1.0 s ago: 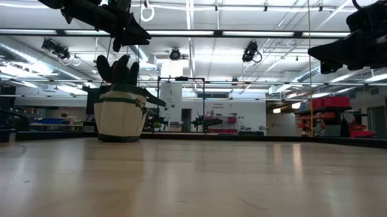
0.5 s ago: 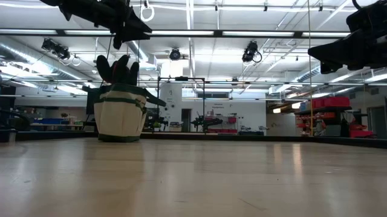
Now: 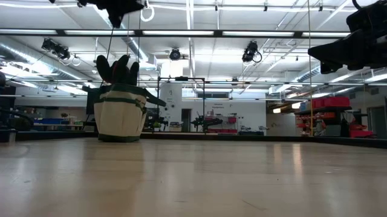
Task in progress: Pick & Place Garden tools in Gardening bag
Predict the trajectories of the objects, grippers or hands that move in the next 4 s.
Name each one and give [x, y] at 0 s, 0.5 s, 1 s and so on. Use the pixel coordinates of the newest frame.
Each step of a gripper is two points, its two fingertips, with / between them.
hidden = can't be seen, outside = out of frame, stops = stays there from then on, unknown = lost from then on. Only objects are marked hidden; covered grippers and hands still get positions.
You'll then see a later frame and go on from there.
robot's left gripper: [145, 11]/[144, 4] outside outside outside [97, 19]/[88, 10] [98, 50]/[90, 43] stops

